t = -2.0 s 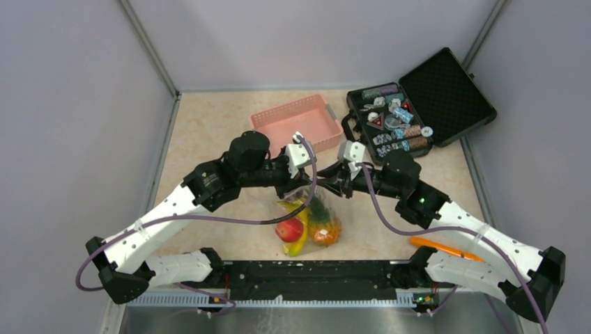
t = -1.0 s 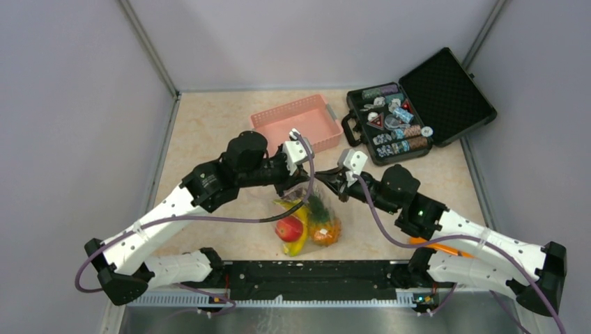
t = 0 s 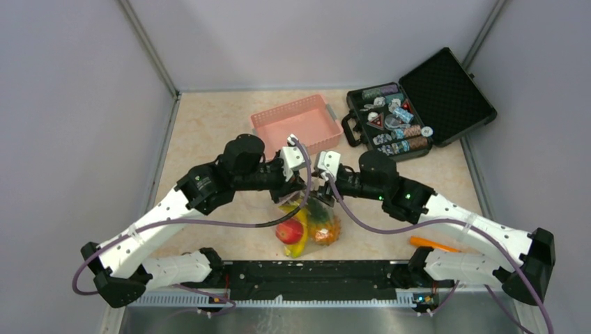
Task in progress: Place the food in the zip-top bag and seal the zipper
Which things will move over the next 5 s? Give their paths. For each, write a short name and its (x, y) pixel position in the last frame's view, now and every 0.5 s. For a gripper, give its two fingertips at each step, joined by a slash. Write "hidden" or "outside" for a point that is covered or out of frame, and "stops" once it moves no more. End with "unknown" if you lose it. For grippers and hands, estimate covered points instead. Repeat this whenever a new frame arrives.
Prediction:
clear zip-top bag: (307, 217) (306, 216) (306, 216) (299, 215) (291, 214) (302, 215) (312, 214) (308, 214) (304, 213) (300, 212) (297, 211)
robot's left gripper: (305, 186)/(305, 186) (306, 185)/(306, 186) (298, 182)/(298, 182) (301, 182)/(301, 182) (308, 185)/(308, 186) (301, 181)/(301, 181) (299, 169)/(307, 185) (296, 160)/(310, 189) (294, 161)/(303, 192) (297, 180)/(297, 181) (297, 183)/(297, 183)
robot's right gripper: (306, 191)/(310, 175) (303, 185)/(303, 185) (311, 175)/(311, 174) (301, 197)/(310, 167) (293, 188)/(296, 175) (307, 175)/(307, 175) (306, 177)/(307, 177) (308, 182)/(308, 181) (311, 188)/(311, 188) (313, 189)/(313, 189) (310, 196)/(316, 174)

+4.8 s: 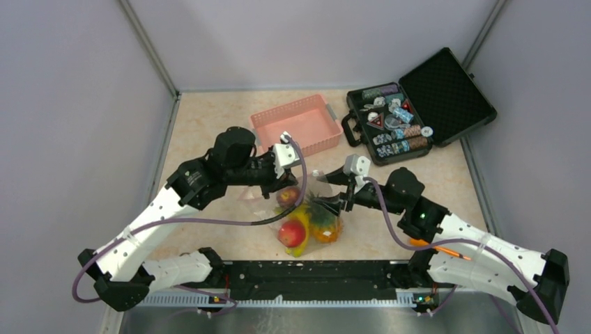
robot's left gripper: (297, 182)/(297, 182) (297, 185)/(297, 185) (298, 170)/(304, 193) (317, 174)/(318, 183) (316, 178)/(316, 183) (315, 177)/(316, 185) (315, 180)/(315, 181) (306, 179)/(306, 180) stops
robot's right gripper: (310, 198)/(316, 179) (310, 178)/(311, 176) (310, 179)/(310, 179) (310, 181)/(310, 181) (310, 182)/(310, 182) (310, 182)/(310, 182) (311, 181)/(312, 180) (314, 179)/(314, 179) (309, 188)/(313, 173) (308, 178)/(309, 178) (309, 179)/(309, 179)

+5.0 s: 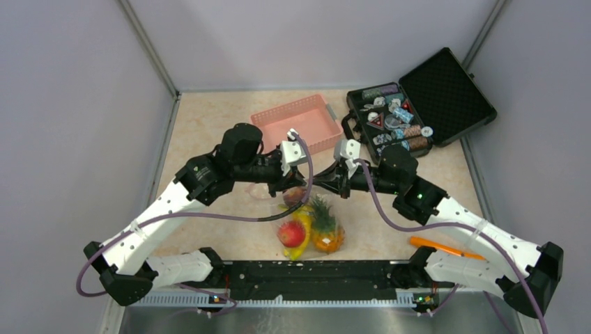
clear zip-top bag: (302, 213) (303, 213) (304, 213) (305, 199) (307, 200) (307, 199) (307, 198) (307, 196) (307, 194) (312, 178) (318, 160)
red apple: (292, 233) (292, 233) (292, 233) (292, 215) (294, 220) (294, 218) (295, 217) (296, 215) (296, 212) (303, 196) (310, 176)
yellow banana: (303, 232) (303, 232) (303, 232) (301, 210) (302, 215) (301, 213) (302, 212) (302, 209) (303, 206) (311, 193) (328, 171)
toy pineapple: (326, 229) (326, 228) (326, 226) (324, 206) (325, 210) (324, 207) (325, 206) (326, 204) (327, 201) (335, 190) (340, 180)
dark purple fruit: (295, 197) (295, 196) (295, 196) (296, 186) (298, 186) (299, 185) (300, 184) (301, 183) (301, 180) (307, 162) (318, 153)
robot's left gripper: (305, 183)/(305, 183) (301, 179)/(301, 179) (294, 177)/(294, 177) (286, 173)/(286, 173) (278, 174)/(278, 175) (269, 177)/(269, 178) (260, 180)/(260, 181) (253, 182)/(253, 182) (249, 174)/(261, 187) (244, 162)/(268, 181) (216, 155)/(247, 165)
robot's right gripper: (309, 179)/(309, 179) (314, 175)/(314, 174) (318, 174)/(318, 173) (327, 166)/(327, 166) (333, 161)/(333, 160) (335, 160)/(335, 160) (338, 158)/(338, 158) (339, 156)/(339, 156) (337, 155)/(337, 155) (331, 146)/(331, 146) (323, 124)/(324, 124)

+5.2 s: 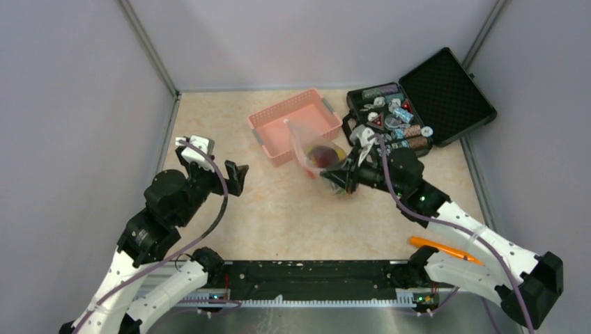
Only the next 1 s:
clear zip-top bag: (319, 156) (289, 211) (289, 211)
red apple: (311, 171) (288, 184) (288, 185)
yellow banana: (337, 161) (301, 187) (301, 187)
toy pineapple: (339, 179) (319, 204) (319, 204)
dark purple fruit: (322, 157) (278, 219) (278, 220)
robot's left gripper: (216, 156)/(247, 165) (227, 154)/(257, 162) (208, 164)/(234, 157)
robot's right gripper: (321, 171)/(321, 171) (324, 192)/(330, 182) (363, 161)/(385, 160)

